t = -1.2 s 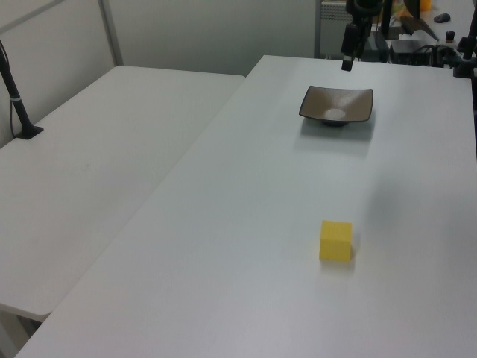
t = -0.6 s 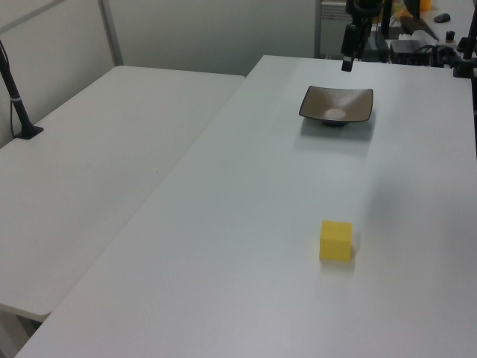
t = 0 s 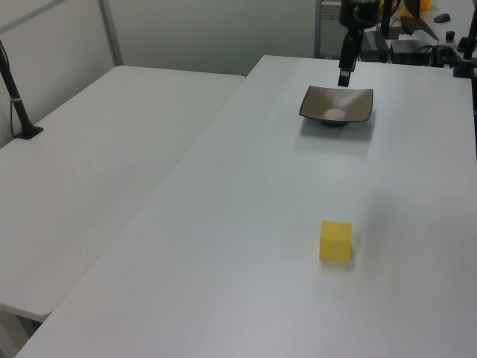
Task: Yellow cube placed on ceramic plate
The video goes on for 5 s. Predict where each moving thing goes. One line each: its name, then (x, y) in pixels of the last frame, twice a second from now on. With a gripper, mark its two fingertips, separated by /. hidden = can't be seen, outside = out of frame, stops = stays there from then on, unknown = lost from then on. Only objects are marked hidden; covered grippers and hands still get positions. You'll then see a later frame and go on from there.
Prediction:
yellow cube: (335, 241) (335, 241) (335, 241) (335, 241) (335, 241) (335, 241) (335, 241) (335, 241) (335, 240) (332, 219) (343, 148)
gripper: (350, 72)/(344, 85) (352, 105)/(351, 123) (358, 139)/(357, 160) (346, 180)/(343, 204) (341, 201)/(337, 227) (337, 214)/(334, 241) (338, 220)/(335, 248) (337, 225)/(335, 253) (337, 233)/(336, 252) (332, 221)/(330, 239) (343, 144)/(343, 158)

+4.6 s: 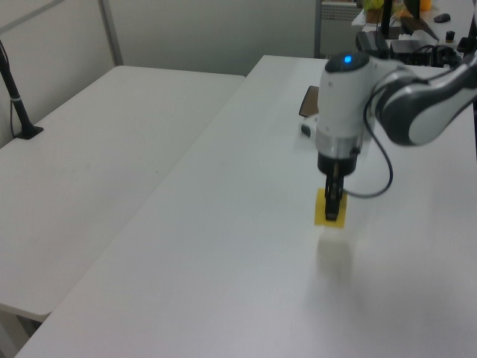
yellow cube: (331, 208) (348, 126) (352, 92) (354, 66) (341, 70) (334, 86) (331, 100) (332, 105) stops
gripper: (333, 204)/(331, 221) (348, 123)/(349, 137) (352, 85)/(355, 96) (354, 64)/(356, 73) (340, 68)/(342, 78) (333, 84)/(335, 93) (331, 97)/(332, 106) (331, 102)/(332, 112) (329, 88)/(330, 103) (342, 49)/(335, 61) (367, 26)/(354, 36)

